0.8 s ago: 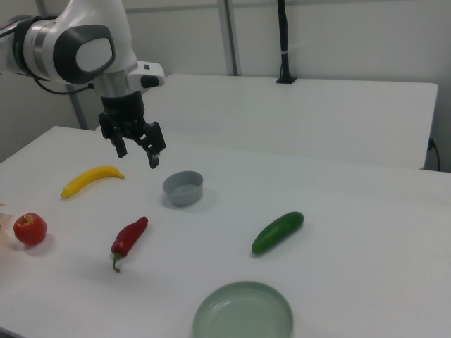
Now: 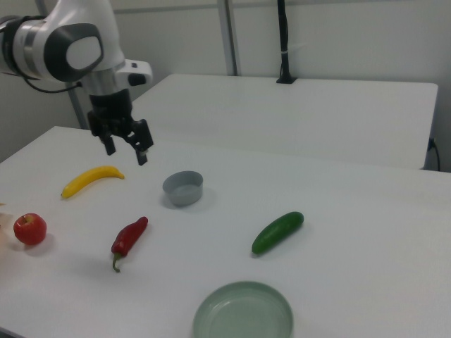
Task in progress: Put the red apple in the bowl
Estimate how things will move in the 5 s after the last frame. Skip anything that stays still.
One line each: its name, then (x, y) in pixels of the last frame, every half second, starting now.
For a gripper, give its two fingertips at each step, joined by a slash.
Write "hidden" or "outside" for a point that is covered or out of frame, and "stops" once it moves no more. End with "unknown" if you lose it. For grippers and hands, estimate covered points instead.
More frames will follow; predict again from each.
red apple: (30, 230) (30, 230) (30, 230) (30, 230) (30, 230) (31, 230) (33, 228) (36, 223) (62, 207) (93, 190) (124, 176)
gripper: (139, 162)/(110, 153) (110, 155)/(79, 151) (61, 171)/(30, 167) (37, 194)/(6, 191) (38, 213)/(7, 212) (39, 219)/(8, 218) (39, 222)/(17, 222) (41, 218)/(20, 218) (69, 191)/(49, 191) (105, 172)/(87, 171) (133, 170)/(116, 167)

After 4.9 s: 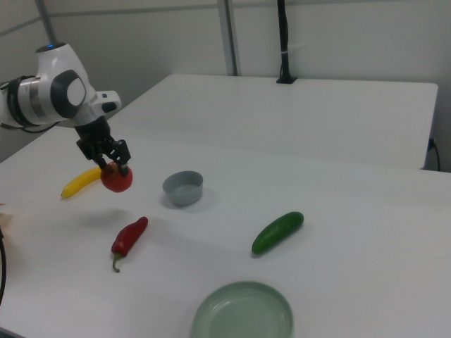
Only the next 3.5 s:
red apple: (116, 177) (146, 172) (171, 170) (173, 176) (176, 180) (179, 183) stops
gripper: (124, 173)/(107, 170) (157, 163)/(140, 159) (179, 167)/(163, 162) (179, 173)/(163, 168) (182, 175)/(160, 168) (182, 169)/(159, 162) (161, 159)/(138, 154) (149, 150)/(127, 140)

